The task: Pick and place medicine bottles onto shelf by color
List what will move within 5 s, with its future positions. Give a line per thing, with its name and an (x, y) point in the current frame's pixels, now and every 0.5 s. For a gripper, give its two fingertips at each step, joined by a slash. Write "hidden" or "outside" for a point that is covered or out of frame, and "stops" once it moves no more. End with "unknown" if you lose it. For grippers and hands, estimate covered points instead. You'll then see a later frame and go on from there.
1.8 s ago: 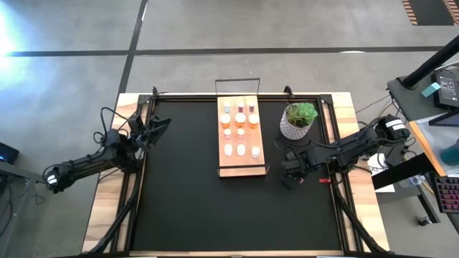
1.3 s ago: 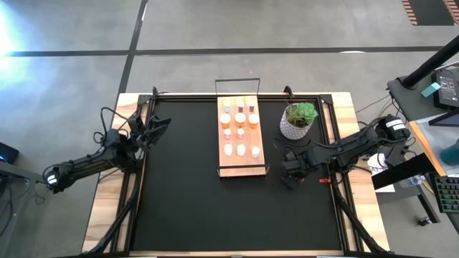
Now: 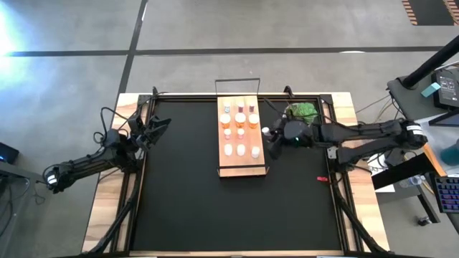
pink bottle with white cap: (268, 133) (257, 126) (259, 127) (261, 129) (259, 135) (256, 137) stops
right gripper: (264, 137)/(269, 130) (252, 128)/(258, 123) (254, 129)/(261, 124) (256, 131)/(263, 127) (256, 137)/(263, 134) (253, 139)/(260, 135) (251, 140)/(259, 135) stops

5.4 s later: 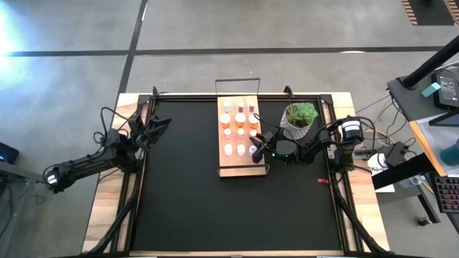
right gripper: (249, 137)/(256, 133) (248, 138)/(257, 133) (247, 138)/(258, 133) (249, 135)/(257, 129) (251, 131)/(258, 124) (261, 125)/(266, 117) (269, 125)/(274, 116) (277, 133)/(280, 124) (285, 140)/(287, 131) (290, 142)/(292, 133) (294, 142)/(296, 133)

